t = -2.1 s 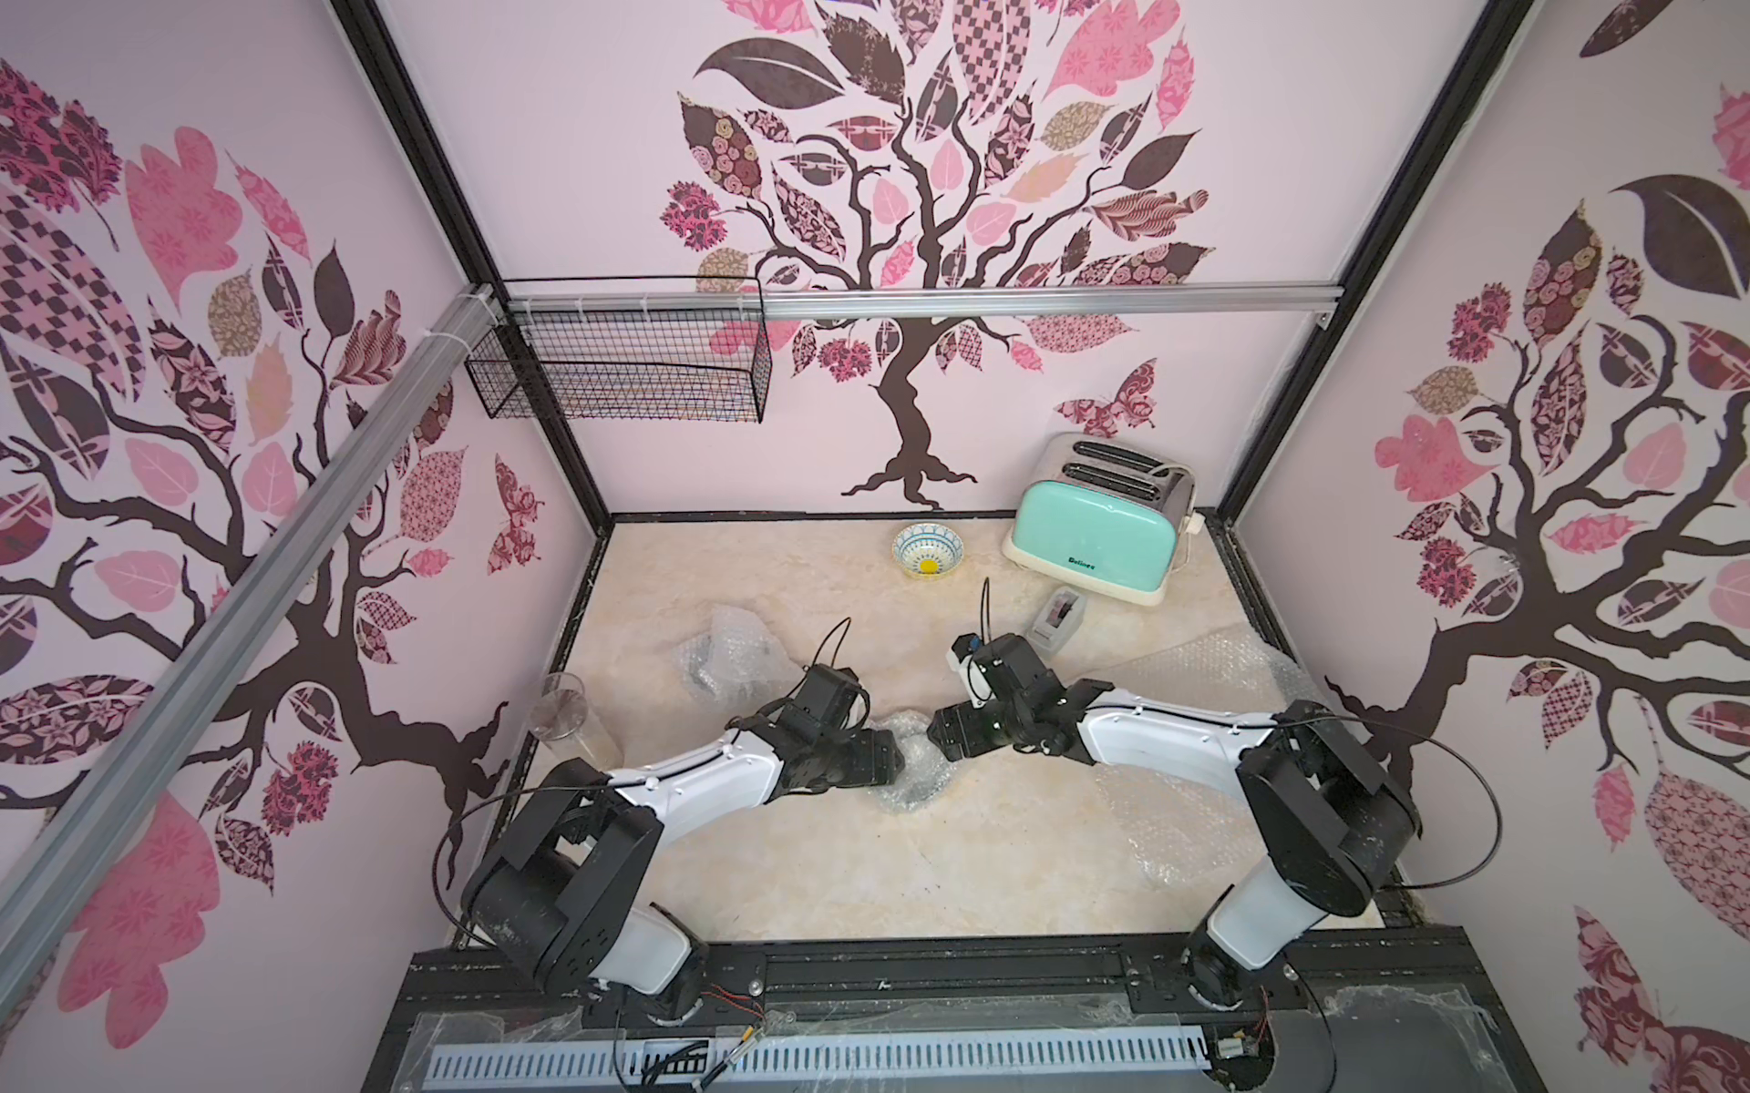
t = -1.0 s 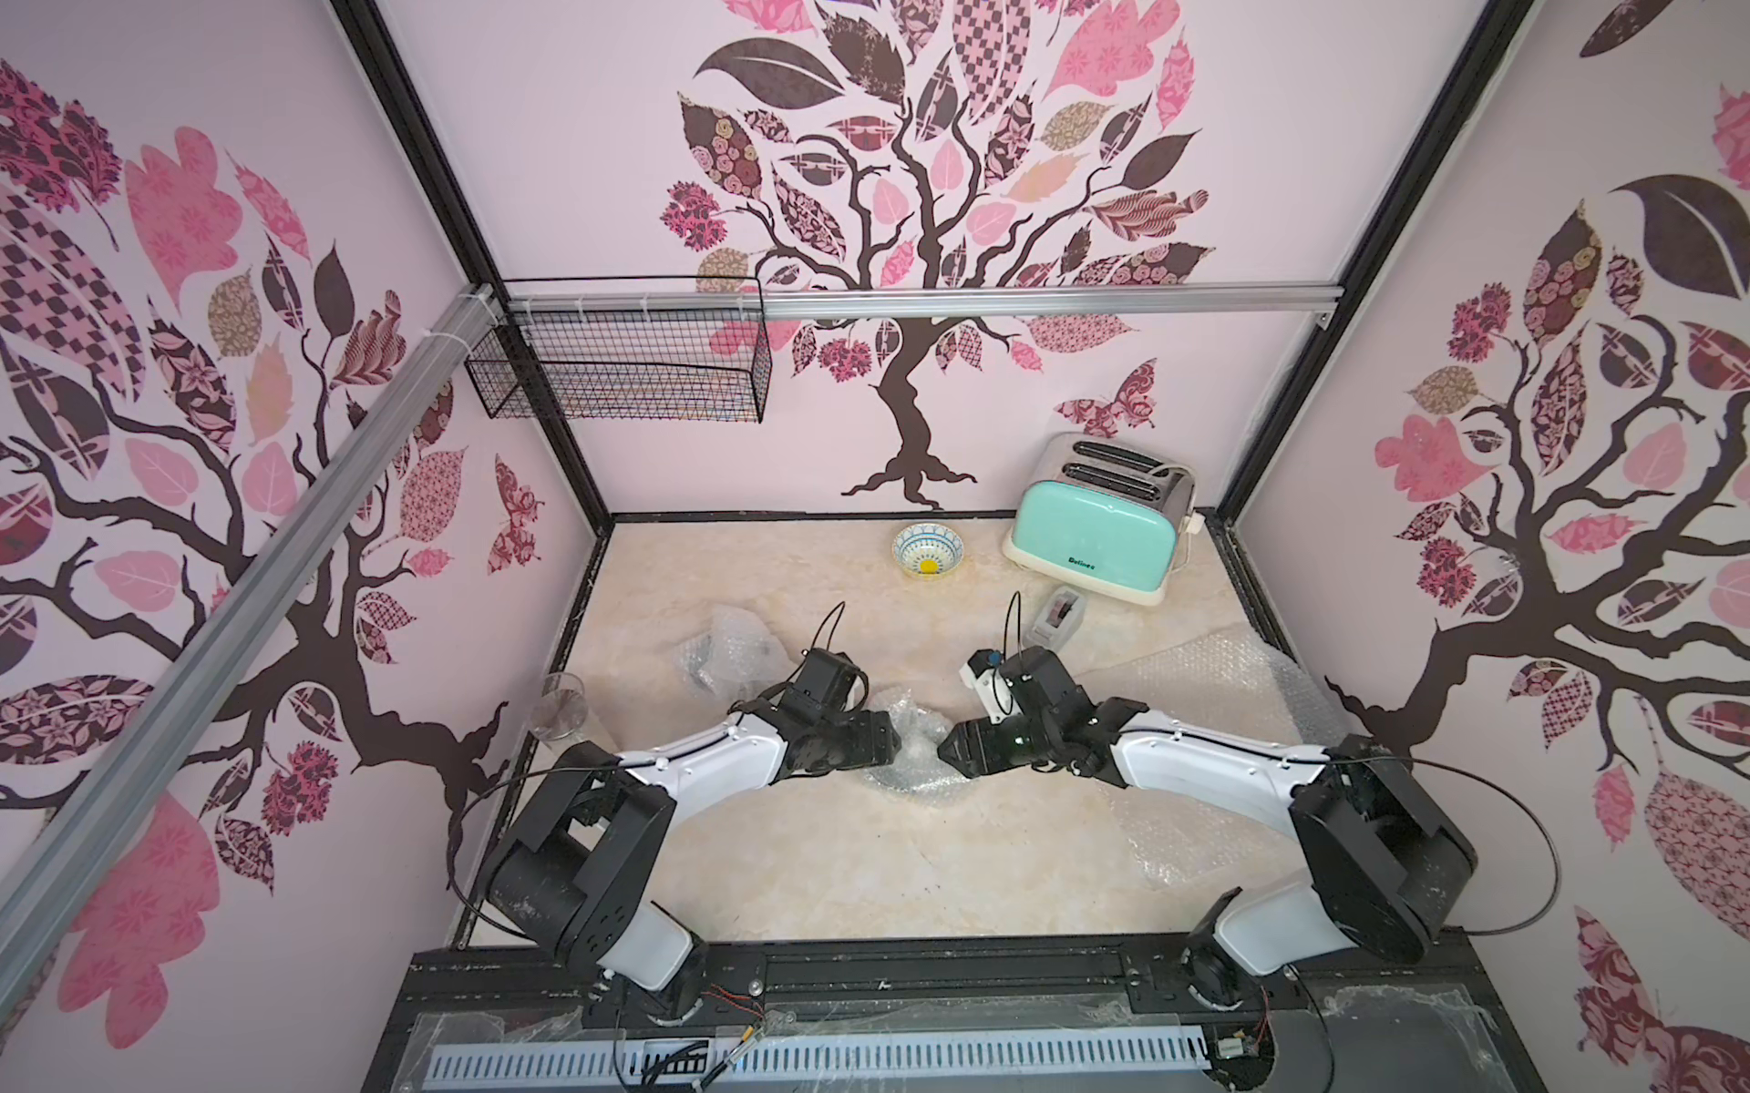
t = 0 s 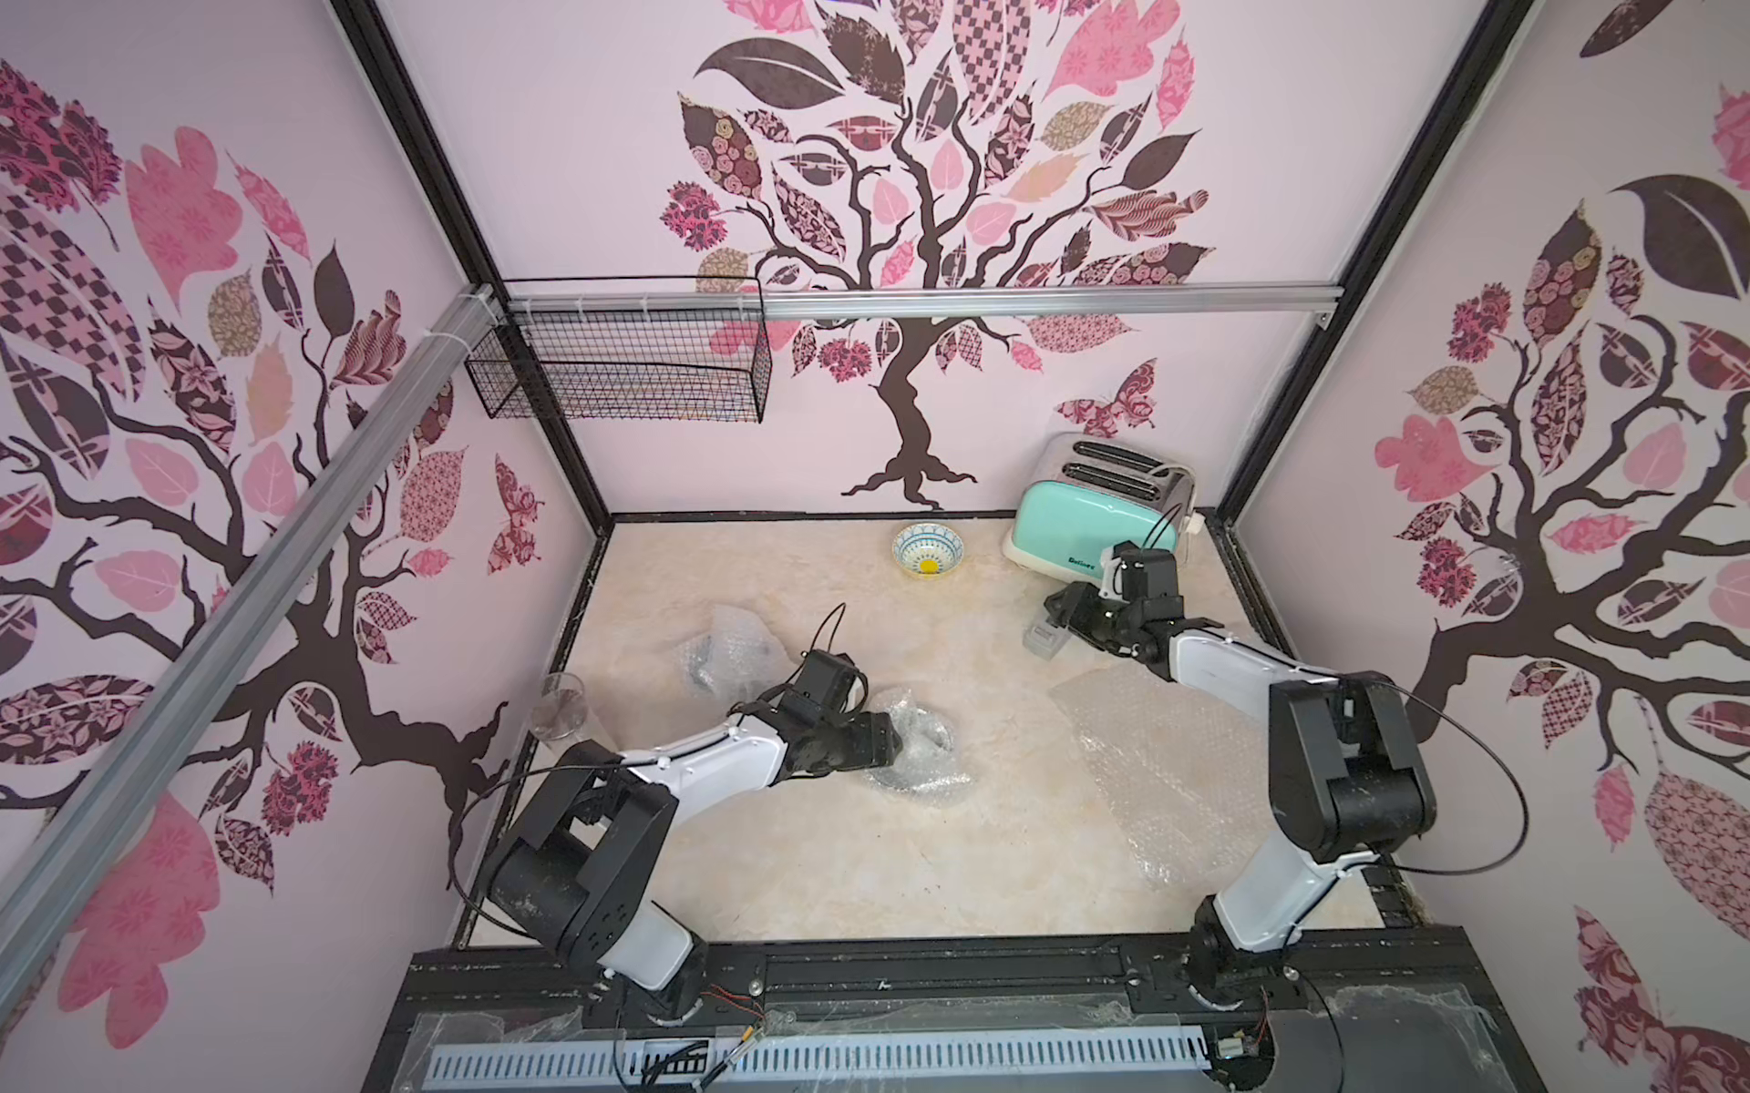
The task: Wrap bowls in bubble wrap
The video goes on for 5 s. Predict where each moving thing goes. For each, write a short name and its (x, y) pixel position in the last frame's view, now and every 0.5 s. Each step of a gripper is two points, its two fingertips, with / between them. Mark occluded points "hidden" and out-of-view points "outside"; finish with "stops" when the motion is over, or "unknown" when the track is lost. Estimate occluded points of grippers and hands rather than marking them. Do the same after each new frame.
robot's right gripper: (1044, 600)/(1064, 614) (1038, 608)/(1057, 622) (1035, 614)/(1053, 629) (1035, 612)/(1045, 624) (1040, 618)/(1044, 623) (1042, 621)/(1043, 622) (1039, 614)/(1040, 615) (1030, 643)/(1030, 644) (1032, 655)/(1032, 656) stops

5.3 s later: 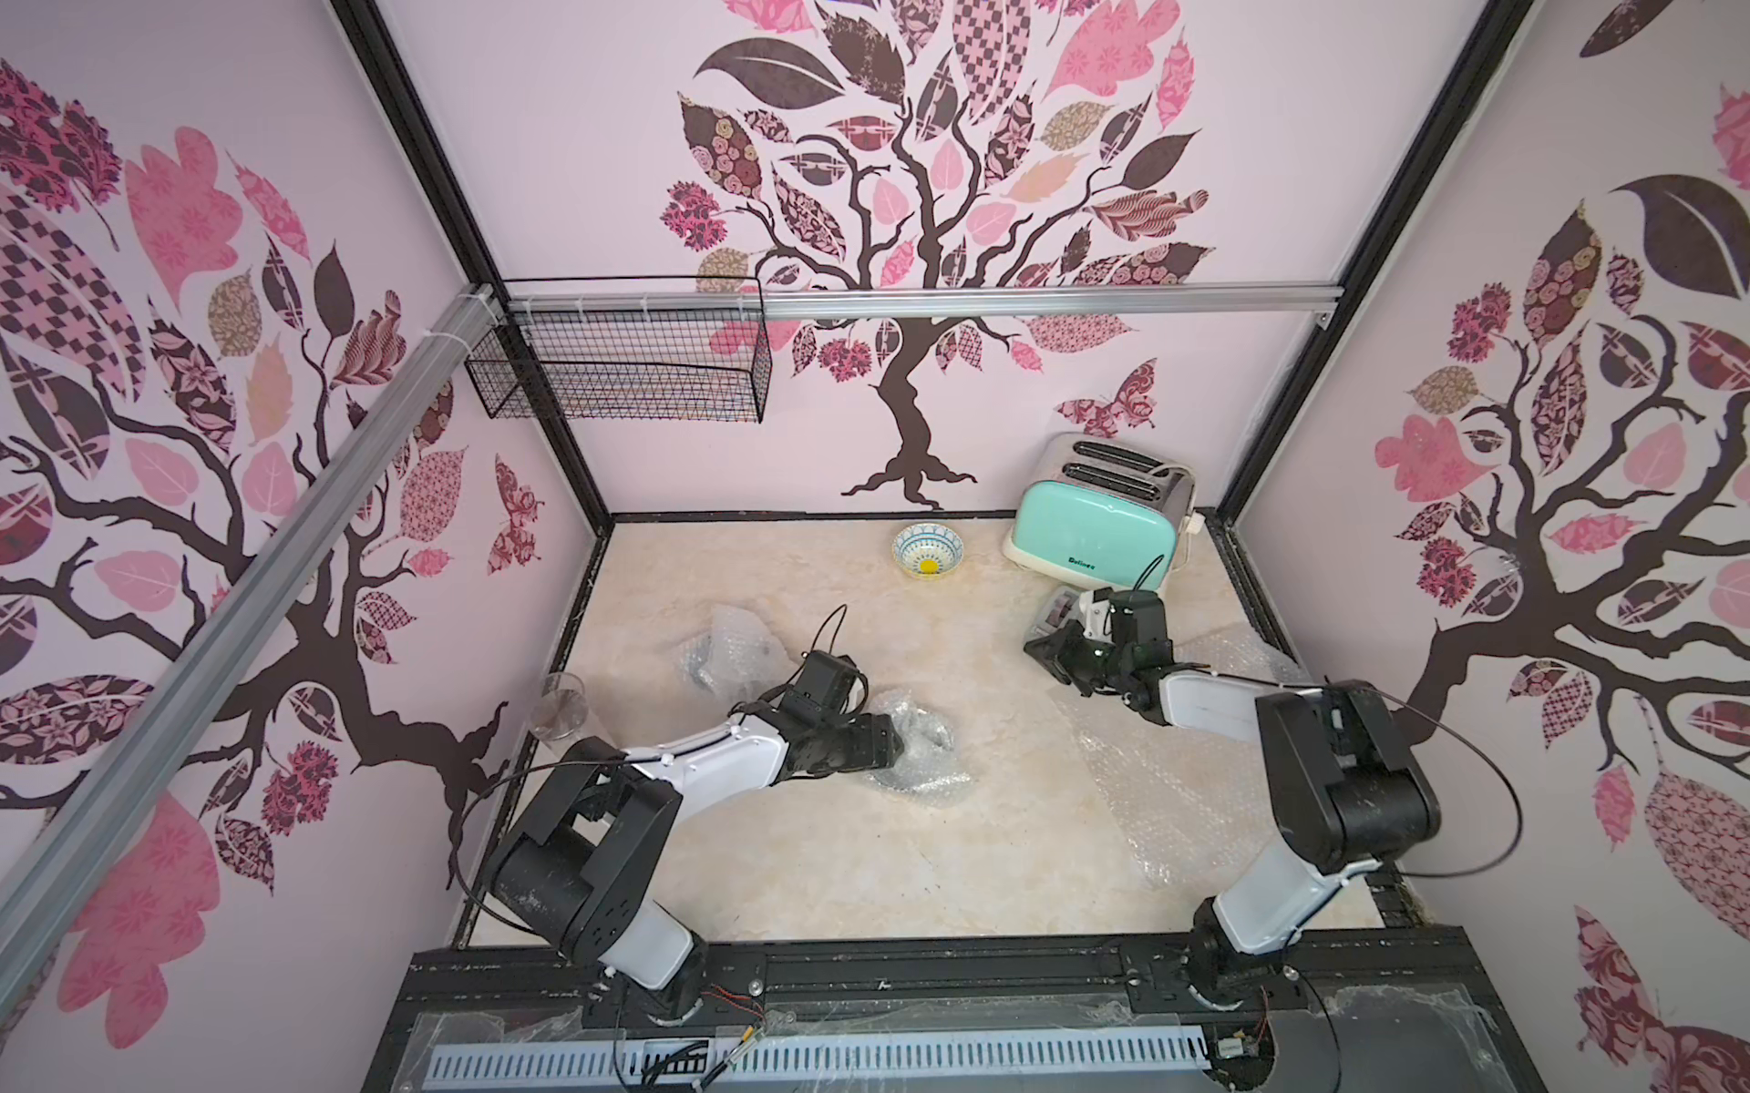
robot's right gripper: (1024, 647)/(1025, 648) (944, 712)/(945, 712) (919, 778)/(919, 777) stops

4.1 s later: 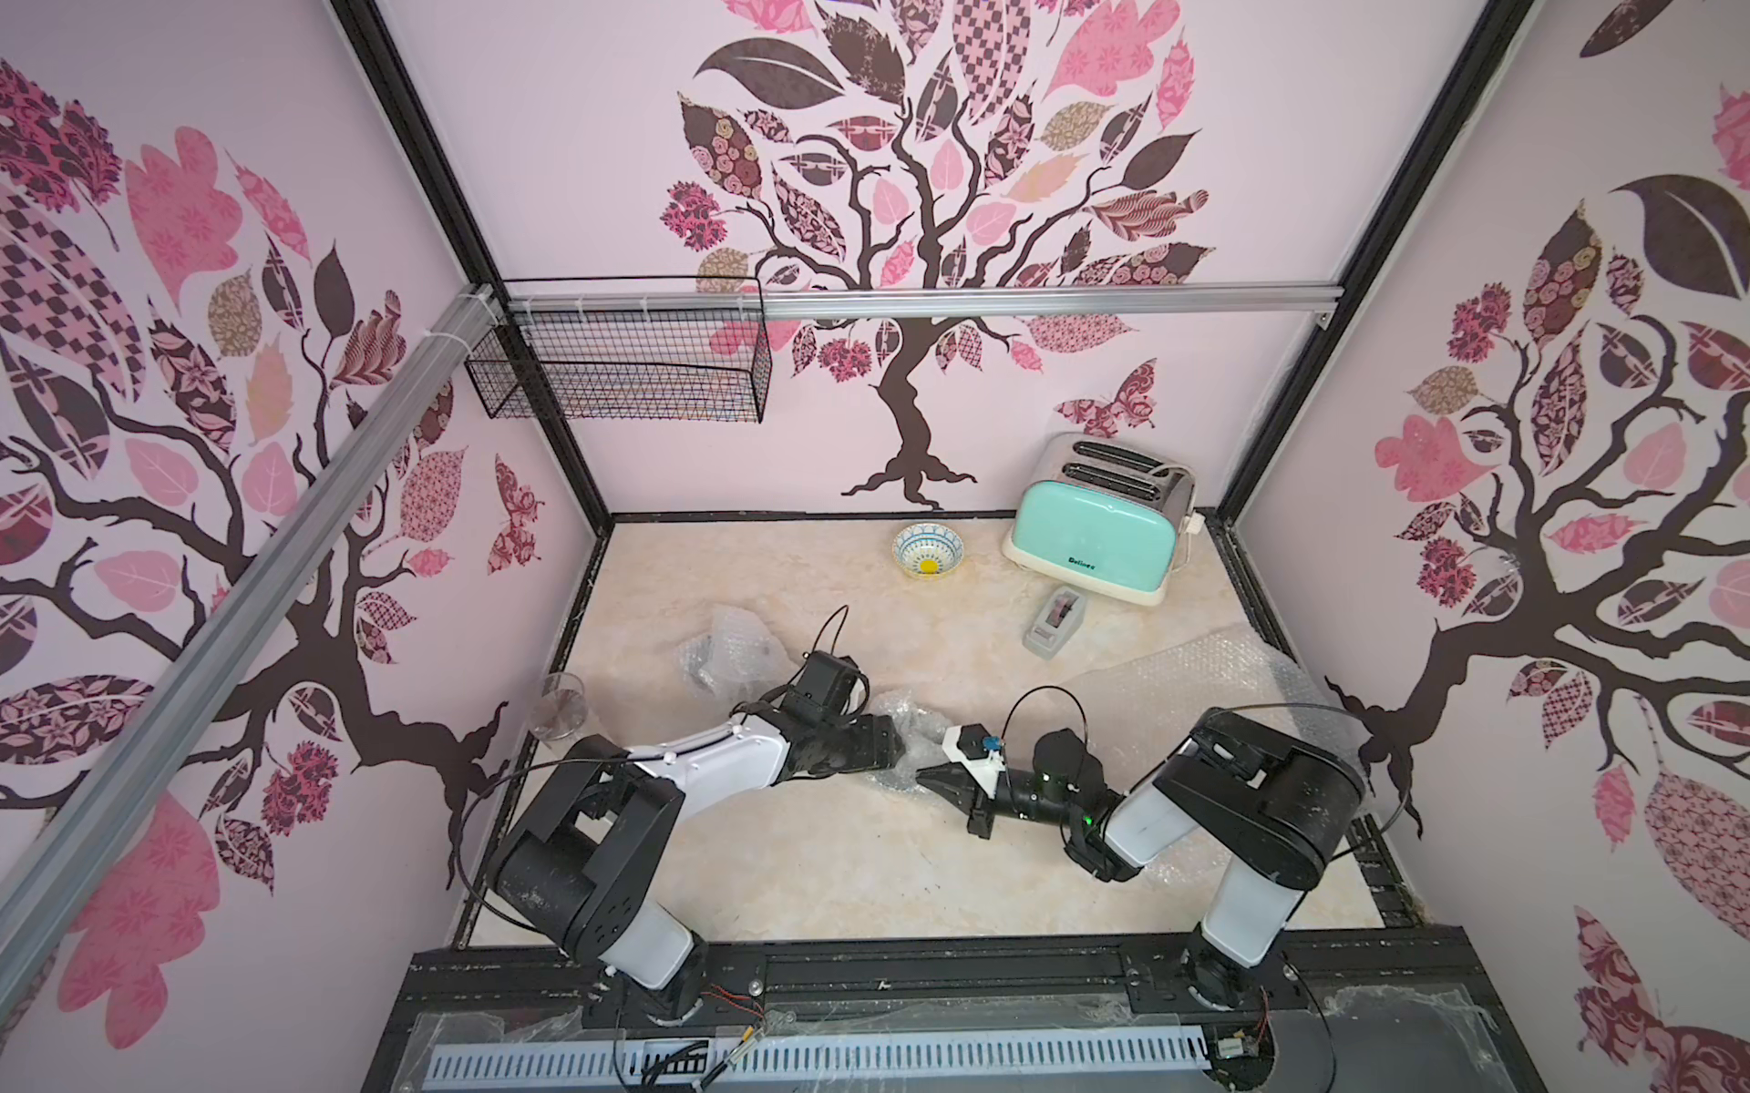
robot's right gripper: (917, 779)/(918, 777) (918, 778)/(918, 777) (917, 783)/(920, 773) (914, 791)/(923, 764) (912, 796)/(925, 758) (912, 794)/(926, 750) (924, 742)/(936, 720) (922, 782)/(923, 781) (908, 752)/(908, 751) (910, 735)/(910, 734) (918, 718)/(921, 716)

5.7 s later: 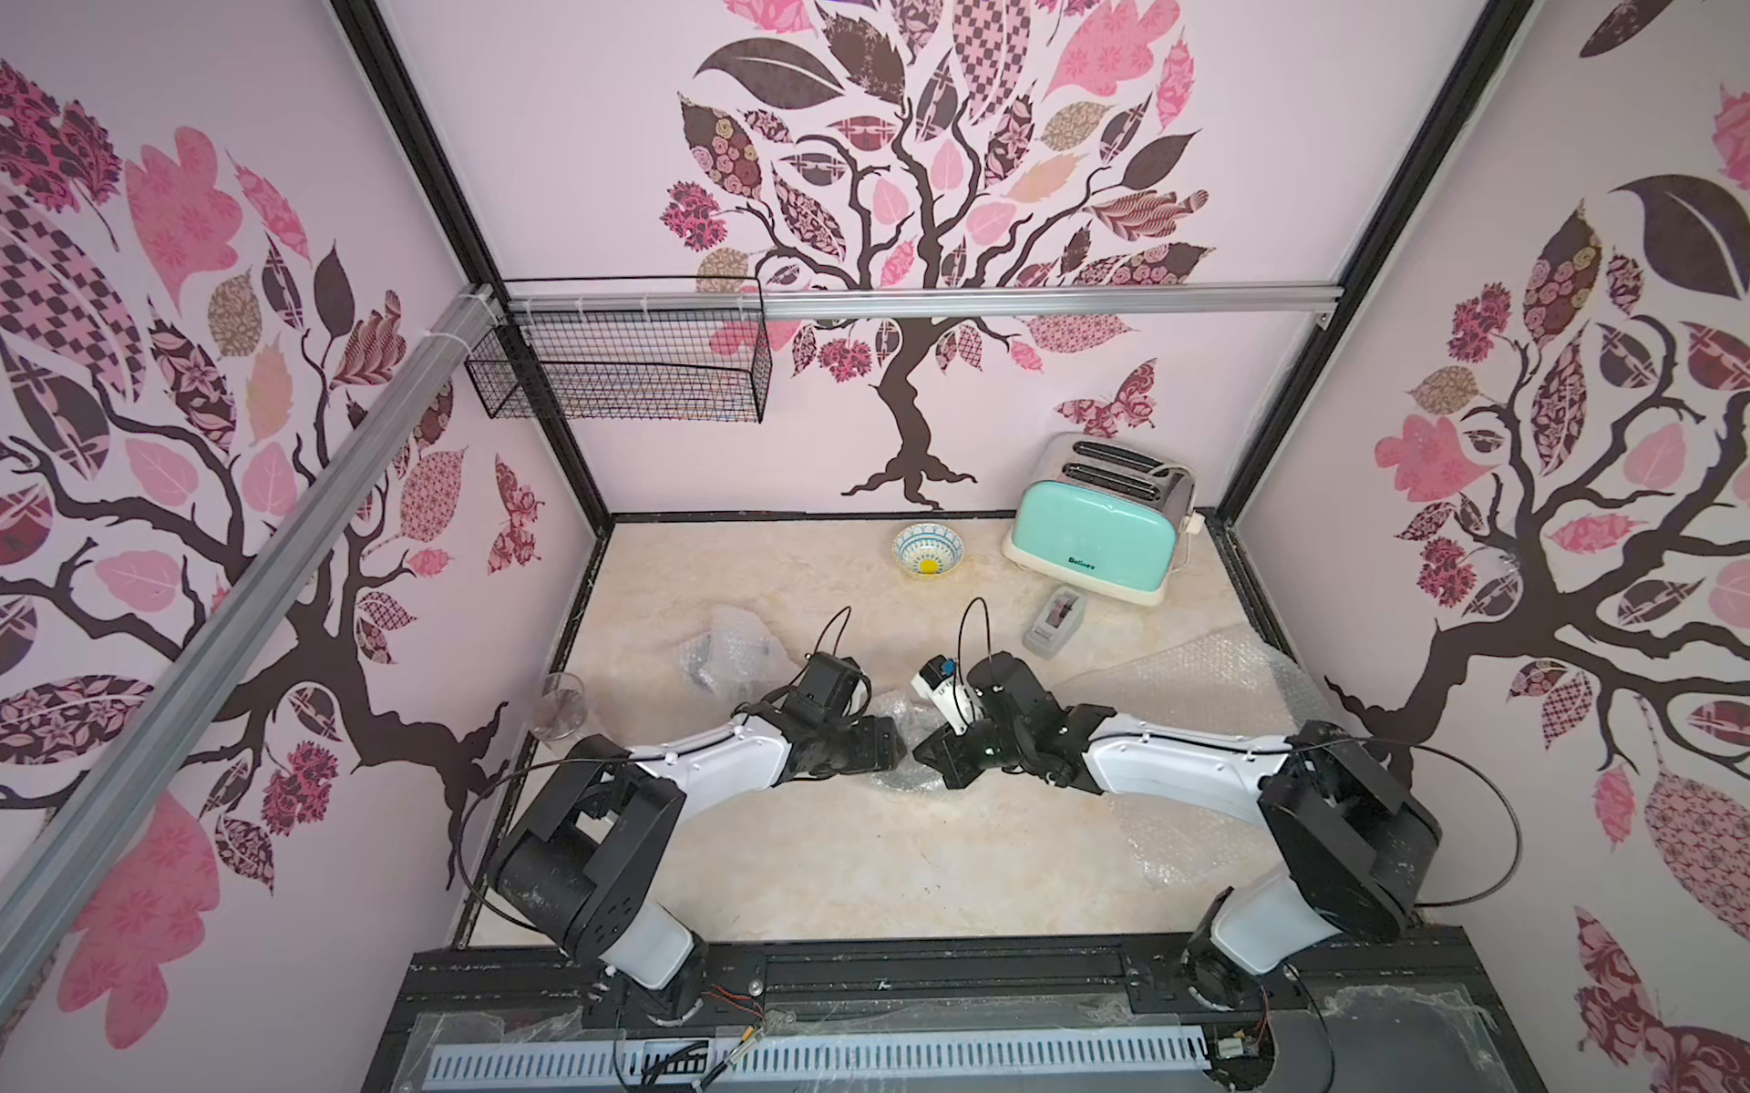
bubble-wrapped bowl: (919, 749) (919, 749) (919, 749) (919, 749) (919, 749) (919, 749) (917, 727) (866, 627) (844, 592) stops
robot's left gripper: (858, 757)/(903, 750) (858, 757)/(903, 751) (858, 757)/(903, 751) (858, 757)/(903, 751) (858, 758)/(903, 752) (857, 757)/(902, 751) (875, 731)/(888, 728) (824, 625)/(832, 621) (800, 592)/(819, 580) (755, 576)/(789, 551) (764, 569)/(808, 542)
robot's right gripper: (915, 754)/(916, 754) (919, 751)/(920, 750) (909, 744)/(910, 743) (918, 752)/(919, 751) (922, 770)/(923, 769) (924, 727)/(930, 723) (973, 729)/(979, 727) (977, 733)/(983, 730) (977, 733)/(984, 730) (984, 730)/(1003, 723) (1060, 703)/(1097, 708)

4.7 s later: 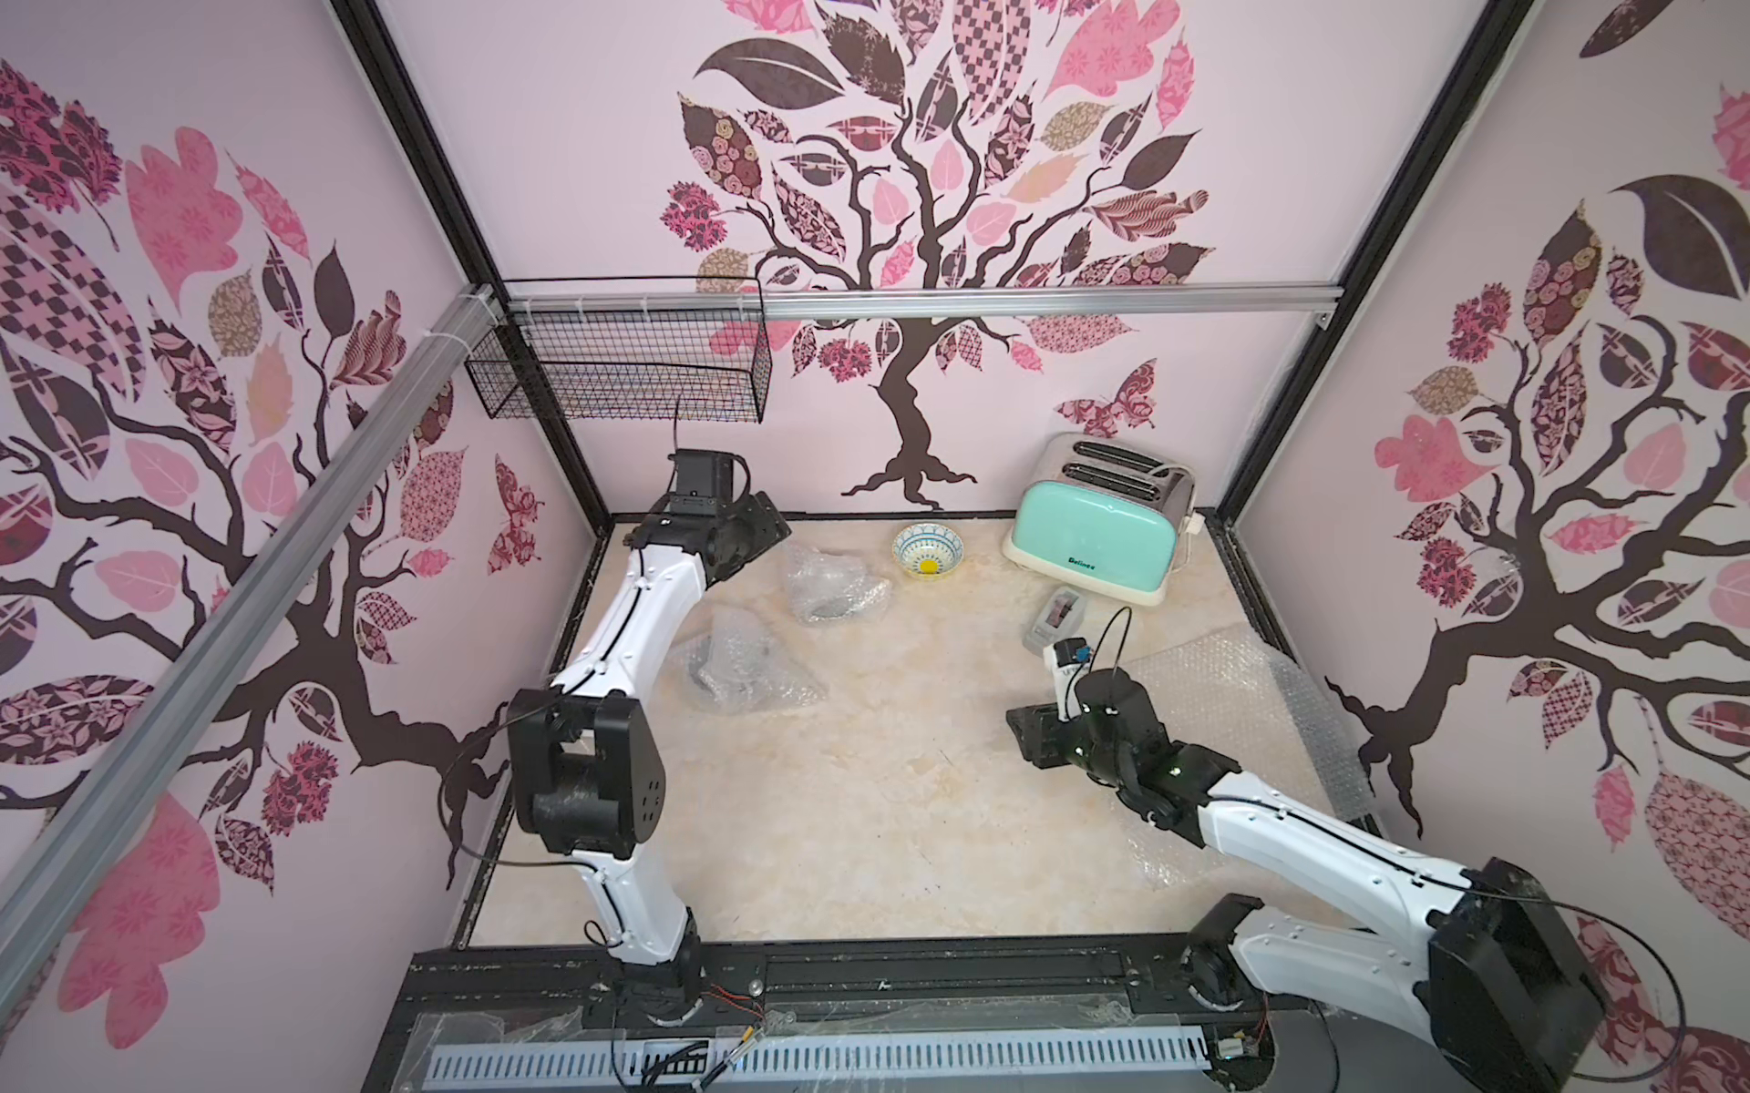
clear bubble wrap sheet: (1203, 749) (1200, 749) (1155, 755) (994, 771) (968, 775) (957, 785) stops
yellow and blue patterned bowl: (927, 549) (927, 549) (927, 549) (927, 549) (927, 549) (927, 549) (927, 549) (927, 549) (936, 568) (948, 592) (960, 616)
robot's left gripper: (736, 546)/(775, 517) (820, 607)/(865, 589) (786, 646)/(835, 632) (758, 692)/(810, 678) (770, 709)/(819, 695) (817, 745)/(860, 734) (813, 743)/(857, 732) (811, 750)/(854, 739) (809, 746)/(852, 736) (805, 750)/(848, 740) (793, 755)/(837, 743)
robot's right gripper: (1008, 714)/(1039, 710) (1068, 711)/(1106, 717) (1046, 737)/(1049, 737) (871, 727)/(878, 729) (924, 691)/(946, 694) (979, 792)/(994, 792) (946, 766)/(968, 768) (957, 584)/(980, 595) (945, 561)/(966, 572) (948, 564)/(951, 566) (990, 598)/(994, 599)

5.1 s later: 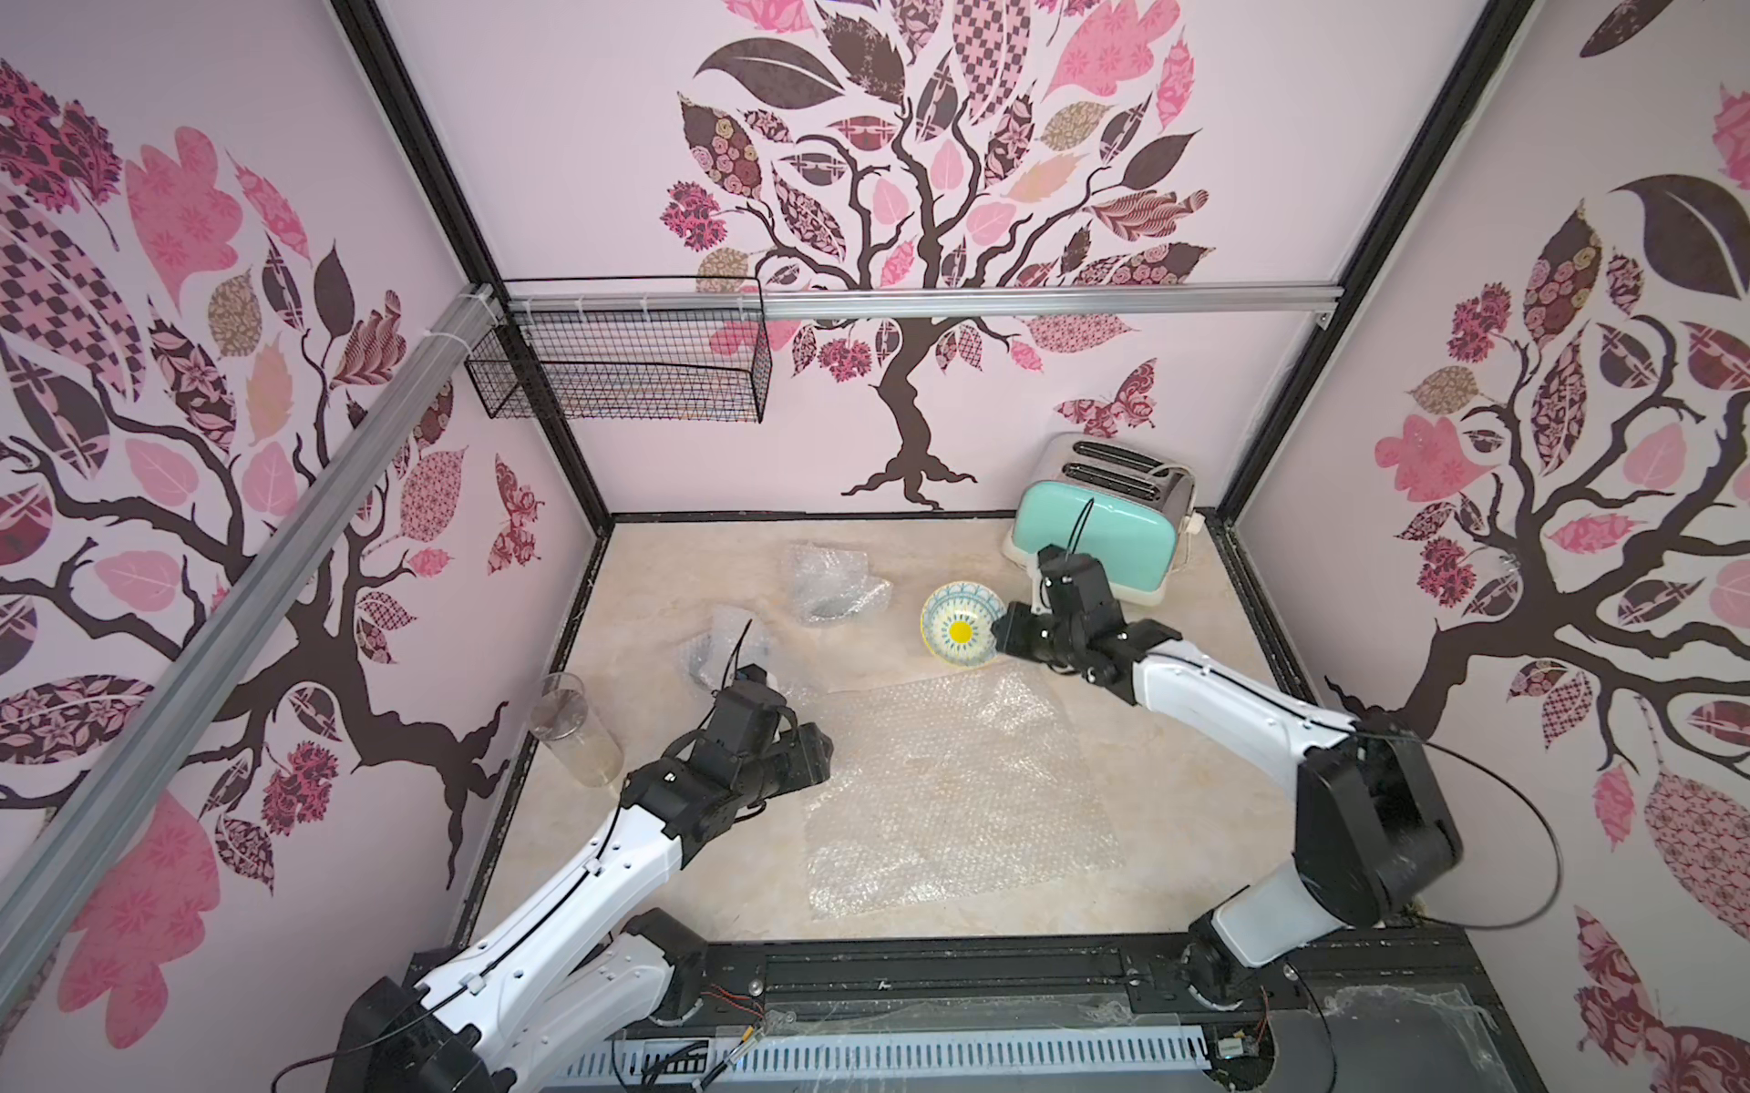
yellow and blue patterned bowl: (962, 620) (942, 768) (941, 774) (932, 762) stops
robot's left gripper: (785, 758)/(830, 745) (773, 753)/(819, 739) (770, 756)/(817, 741) (770, 757)/(816, 741) (764, 760)/(812, 739) (785, 754)/(826, 736) (829, 729)/(831, 728) (868, 722)/(870, 722) (905, 754)/(907, 754) (909, 767)/(915, 769) (910, 772)/(931, 779)
robot's right gripper: (990, 629)/(994, 630) (982, 784)/(986, 784) (973, 780)/(977, 780) (959, 750)/(963, 750) (952, 750)/(977, 750) (985, 700)/(1014, 702) (992, 714)/(1021, 714) (983, 732)/(1011, 732) (963, 716)/(999, 714) (937, 707)/(976, 701) (938, 740)/(975, 731)

